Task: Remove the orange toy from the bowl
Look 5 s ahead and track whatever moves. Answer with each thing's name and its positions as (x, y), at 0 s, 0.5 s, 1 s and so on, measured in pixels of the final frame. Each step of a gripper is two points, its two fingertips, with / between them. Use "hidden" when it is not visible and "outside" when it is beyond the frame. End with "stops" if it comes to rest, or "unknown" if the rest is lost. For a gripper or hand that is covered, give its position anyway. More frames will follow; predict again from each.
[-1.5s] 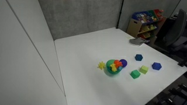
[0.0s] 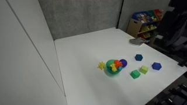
orange toy duck: (118, 64) (118, 64) (118, 64) (118, 64) (118, 64) (118, 64) (118, 64) (117, 63) (115, 57) (120, 53) (125, 57)
gripper: (169, 40)/(159, 45) (148, 43)/(136, 47) (136, 46)/(125, 49) (129, 49)/(119, 51) (126, 53)/(117, 55) (122, 59)/(114, 61) (121, 63)/(114, 65) (119, 62)/(115, 63) (117, 56)/(114, 57) (122, 52)/(118, 53) (130, 49)/(127, 49)

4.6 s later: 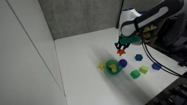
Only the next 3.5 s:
orange toy duck: (121, 52) (126, 58) (131, 64) (133, 66) stops
gripper: (123, 51)/(120, 52) (132, 49)/(128, 49) (136, 52)/(132, 52) (136, 51)/(127, 52) (139, 48)/(129, 50) (147, 43)/(136, 45) (161, 33)/(150, 37) (173, 25)/(165, 29)

